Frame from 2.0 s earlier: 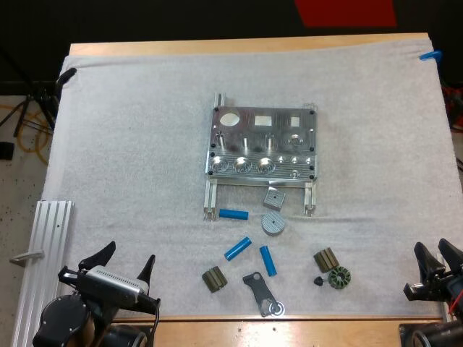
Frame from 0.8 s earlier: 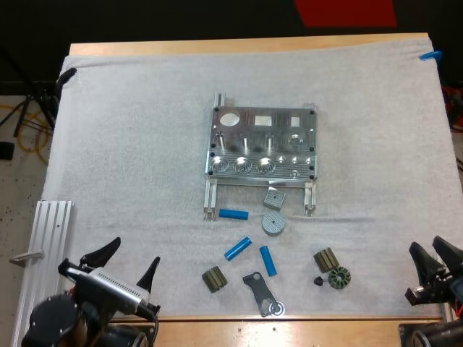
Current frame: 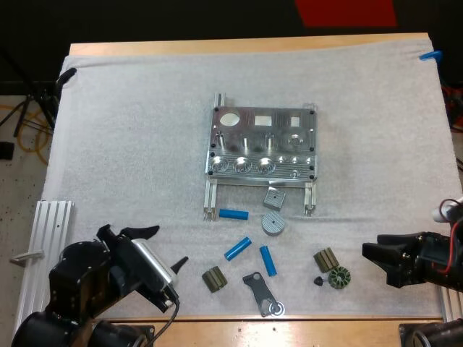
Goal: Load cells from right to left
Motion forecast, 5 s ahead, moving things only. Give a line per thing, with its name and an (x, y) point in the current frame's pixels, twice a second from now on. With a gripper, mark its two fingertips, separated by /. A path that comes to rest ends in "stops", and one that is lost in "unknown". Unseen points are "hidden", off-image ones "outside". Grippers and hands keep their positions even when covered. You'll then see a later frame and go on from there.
blue cylindrical battery cell: (238, 249) (238, 249) (238, 249) (238, 249) (238, 249) (238, 249) (236, 246) (242, 242) (261, 248) (281, 261) (289, 265)
robot's left gripper: (157, 230)/(186, 255) (184, 229)/(208, 257) (203, 225)/(225, 251) (217, 234)/(239, 256) (224, 233)/(246, 252) (226, 237)/(246, 255) (234, 244)/(241, 250) (239, 241)/(245, 248) (257, 241)/(261, 250) (289, 267)/(290, 279) (286, 262)/(288, 273)
robot's right gripper: (363, 250)/(378, 235) (358, 252)/(371, 237) (358, 252)/(371, 237) (357, 251)/(371, 236) (353, 238)/(366, 224) (353, 238)/(366, 224) (353, 238)/(366, 224) (344, 235)/(355, 223) (338, 233)/(348, 222) (323, 249)/(331, 238) (308, 263)/(318, 252)

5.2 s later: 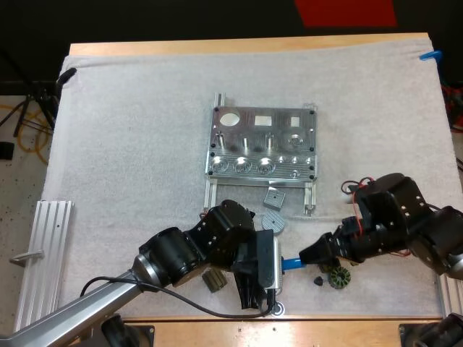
blue cylindrical battery cell: (289, 265) (291, 260) (292, 256) (293, 252) (296, 245) (317, 225) (334, 205) (333, 187) hidden hidden hidden
robot's left gripper: (287, 261)/(289, 273) (292, 256)/(294, 268) (295, 254)/(298, 265) (293, 253)/(296, 268) (267, 230)/(282, 261) (224, 210)/(253, 227) (221, 208)/(251, 223) (200, 199)/(232, 210) (194, 196)/(225, 205) stops
robot's right gripper: (303, 258)/(316, 246) (296, 255)/(307, 245) (298, 251)/(303, 247) (297, 249)/(301, 244) (299, 242)/(303, 236) (314, 224)/(320, 216) (332, 210)/(339, 201) (329, 188)/(336, 178) (320, 162)/(326, 152) (308, 151)/(313, 141) (308, 152)/(312, 142)

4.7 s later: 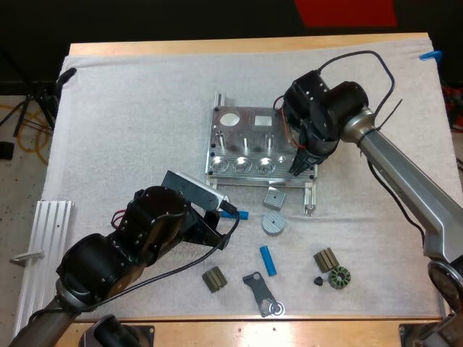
robot's right gripper: (312, 153)/(316, 143) (306, 151)/(310, 142) (309, 155)/(312, 145) (307, 158)/(311, 149) (306, 155)/(310, 146) (307, 154)/(310, 145) (305, 154)/(313, 132) (310, 139)/(319, 117) (315, 151)/(324, 129) (310, 146)/(320, 124) (320, 159)/(333, 137)

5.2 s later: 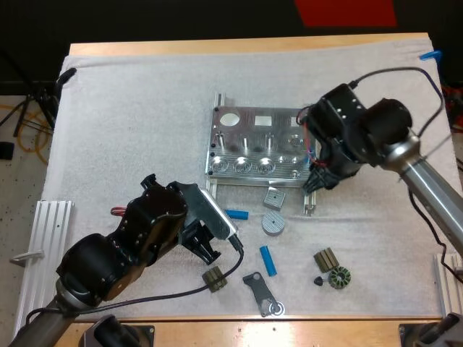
robot's left gripper: (199, 188)/(225, 211) (208, 188)/(226, 219) (225, 196)/(234, 231) (239, 201)/(239, 232) (237, 187)/(238, 216) (240, 193)/(240, 221) (239, 192)/(240, 218) (231, 191)/(233, 217) (231, 201)/(232, 211) (224, 204)/(227, 214) (225, 220)/(229, 229)
robot's right gripper: (320, 178)/(334, 156) (306, 203)/(318, 181) (313, 211)/(324, 187) (319, 215)/(330, 189) (319, 215)/(330, 189) (319, 214)/(330, 189) (319, 214)/(330, 189) (319, 214)/(330, 189) (319, 214)/(330, 189) (320, 213)/(332, 187) (314, 219)/(327, 197)

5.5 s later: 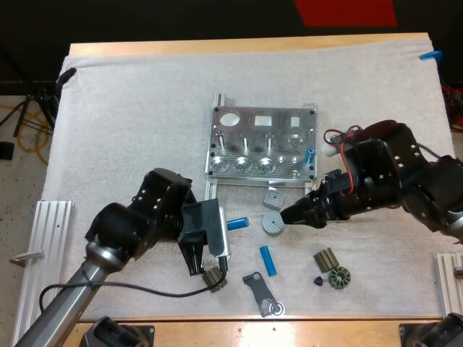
blue cylindrical battery cell: (233, 225) (235, 228) (235, 228) (235, 229) (235, 229) (241, 229) (246, 230) (273, 232) (291, 210) (296, 192) hidden
robot's left gripper: (224, 217)/(227, 228) (226, 221)/(229, 232) (227, 222)/(230, 233) (227, 222)/(230, 233) (227, 222)/(230, 233) (226, 219)/(232, 237) (214, 225)/(232, 255) (190, 219)/(216, 243) (180, 221)/(212, 235) (175, 205)/(208, 221) (177, 199)/(210, 216)
robot's right gripper: (283, 216)/(294, 199) (261, 224)/(271, 210) (240, 222)/(252, 210) (232, 233)/(244, 220) (235, 227)/(243, 219) (236, 225)/(242, 220) (243, 226)/(249, 219) (272, 235)/(277, 226) (289, 208)/(294, 197) (294, 196)/(299, 184) (297, 187)/(300, 175)

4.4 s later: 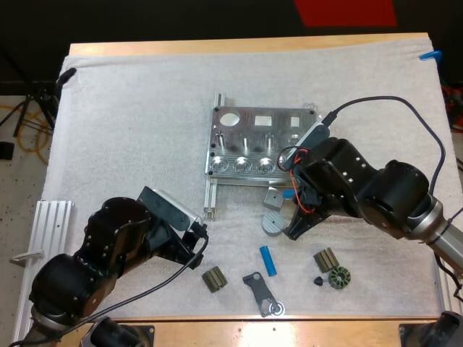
blue cylindrical battery cell: (296, 193) (297, 190) hidden hidden hidden hidden hidden hidden hidden hidden (296, 155)
robot's right gripper: (293, 196)/(298, 185) (296, 190)/(300, 178) (298, 158)/(302, 148) (294, 157)/(298, 147) (293, 153)/(297, 144) (293, 153)/(297, 144) (294, 156)/(298, 147) (292, 154)/(296, 145) (293, 154)/(296, 145) (289, 158)/(298, 138) (294, 143)/(304, 122)

